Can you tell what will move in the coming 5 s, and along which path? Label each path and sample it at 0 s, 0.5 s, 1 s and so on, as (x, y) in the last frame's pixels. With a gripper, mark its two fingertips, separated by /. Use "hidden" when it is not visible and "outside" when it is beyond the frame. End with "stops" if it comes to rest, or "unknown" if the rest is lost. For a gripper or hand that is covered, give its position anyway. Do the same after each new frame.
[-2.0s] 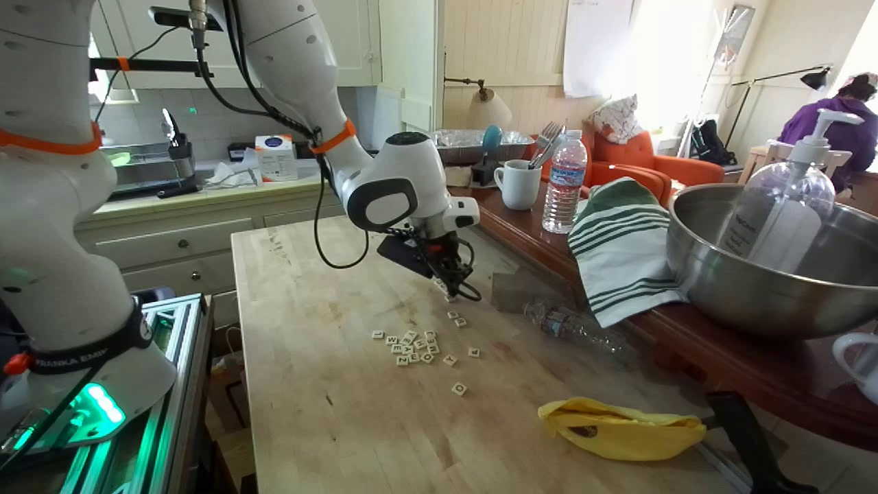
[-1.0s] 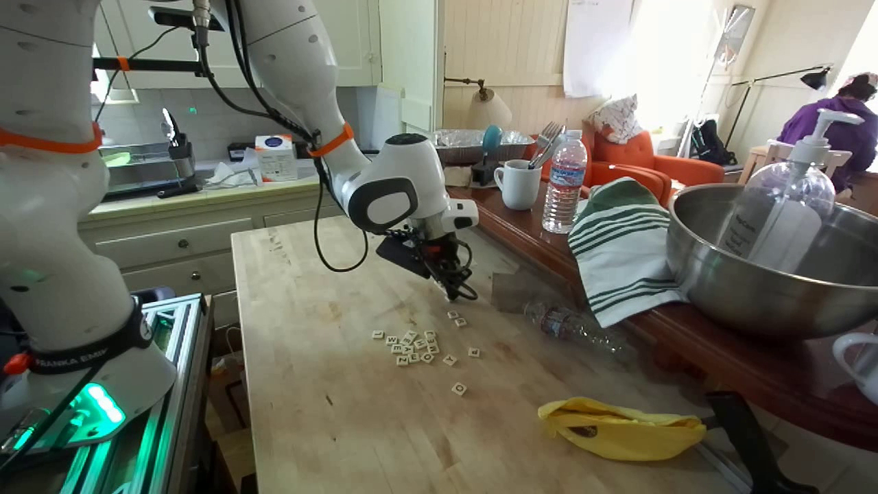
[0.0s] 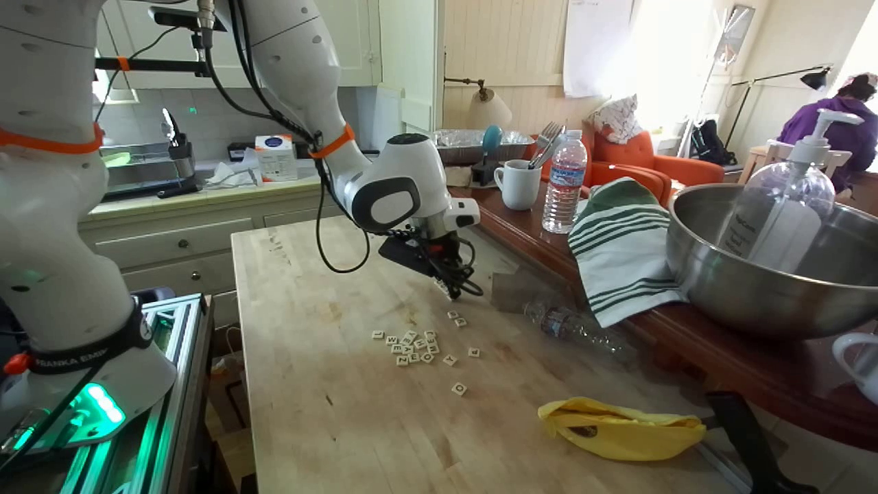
gripper: (456, 296)/(456, 295) (456, 295)/(456, 295) (455, 294)/(455, 294) (455, 294)/(455, 294) (457, 296)/(457, 296) (460, 299)/(460, 299) (464, 308)/(463, 308) (467, 317)/(466, 316) stops

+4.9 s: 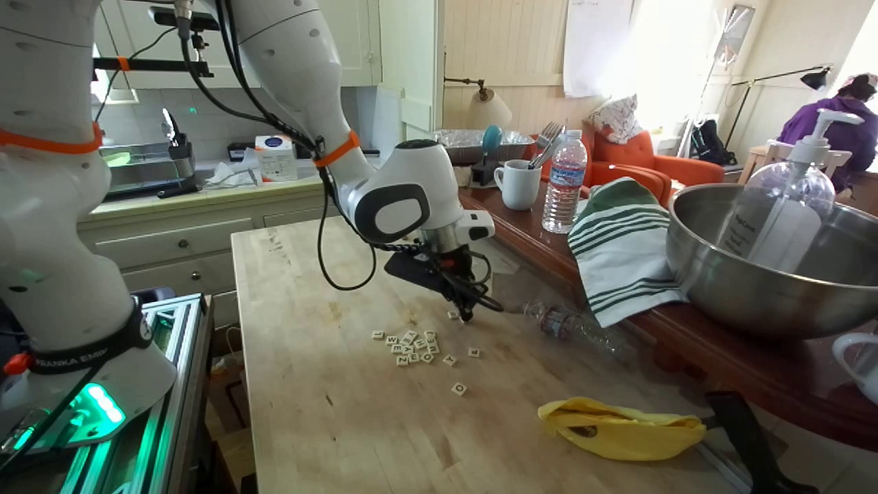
cream letter tile: (462, 320) (461, 315) (459, 310) (457, 306) stops
gripper: (468, 318)/(468, 318) (466, 313)/(465, 313) (464, 309)/(463, 309) (462, 305)/(462, 305) (461, 303)/(461, 303) stops

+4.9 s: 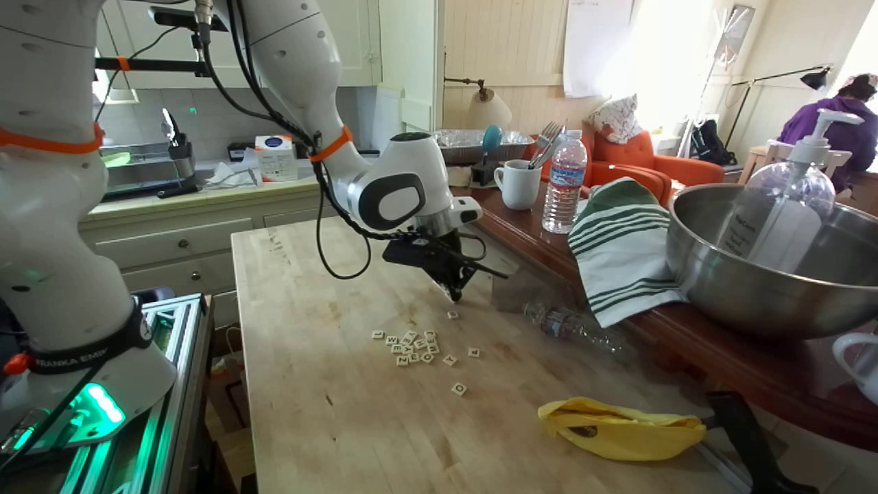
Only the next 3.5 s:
gripper: (458, 298)/(457, 298) (458, 299)/(458, 299) (457, 300)/(457, 300) (457, 301)/(457, 301) (457, 301)/(457, 301) (456, 300)/(456, 300) (461, 288)/(461, 288) (451, 276)/(445, 274)

